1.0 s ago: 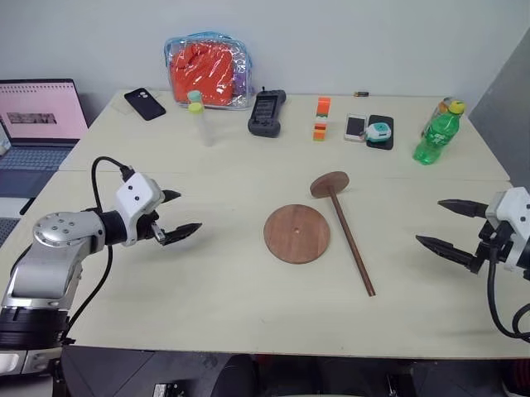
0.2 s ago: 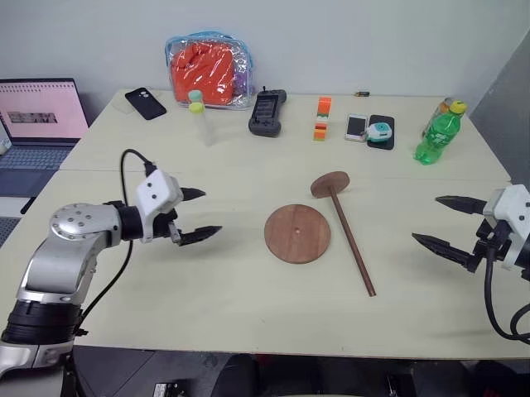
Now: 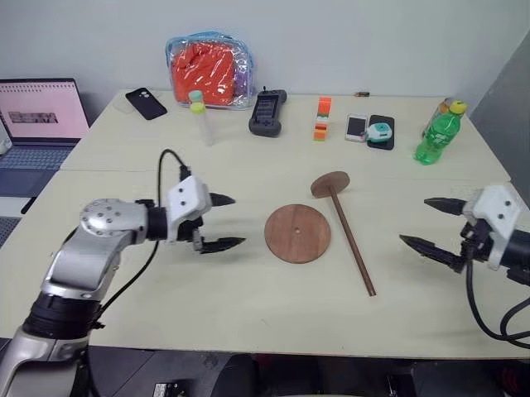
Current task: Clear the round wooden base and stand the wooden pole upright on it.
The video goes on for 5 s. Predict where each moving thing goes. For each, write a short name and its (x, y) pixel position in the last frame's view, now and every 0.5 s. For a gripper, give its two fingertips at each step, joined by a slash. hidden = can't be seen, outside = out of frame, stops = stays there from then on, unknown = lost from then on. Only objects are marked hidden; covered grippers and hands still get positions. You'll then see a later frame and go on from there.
wooden pole with disc top: (342, 220) (342, 220) (342, 220) (352, 217) (346, 178) (330, 117) (313, 121) (298, 146) (296, 151) stops
left gripper: (236, 201)/(246, 239) (271, 198)/(280, 237) (279, 206)/(289, 246) (278, 210)/(288, 251) (262, 208)/(272, 249) (235, 203)/(246, 243) (241, 218)/(246, 261) (239, 221)/(243, 263) (237, 223)/(241, 265) (237, 224)/(240, 266) (238, 219)/(242, 262)
right gripper: (424, 201)/(399, 236) (367, 194)/(342, 211) (349, 191)/(330, 207) (347, 198)/(336, 209) (332, 170)/(326, 177) (314, 117)/(306, 122) (293, 125)/(285, 131) (282, 148)/(274, 152) (281, 153)/(273, 157) (277, 157)/(270, 160) (279, 158)/(272, 162)

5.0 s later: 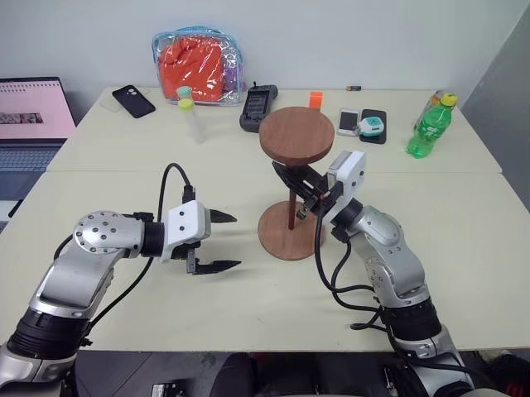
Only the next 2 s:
wooden pole with disc top: (296, 155) (289, 157) (297, 159) (298, 163) (302, 165)
right gripper: (279, 158)/(272, 162) (274, 160)/(267, 165) (282, 161)/(275, 165) (283, 165)/(276, 169) (287, 166)/(281, 170)

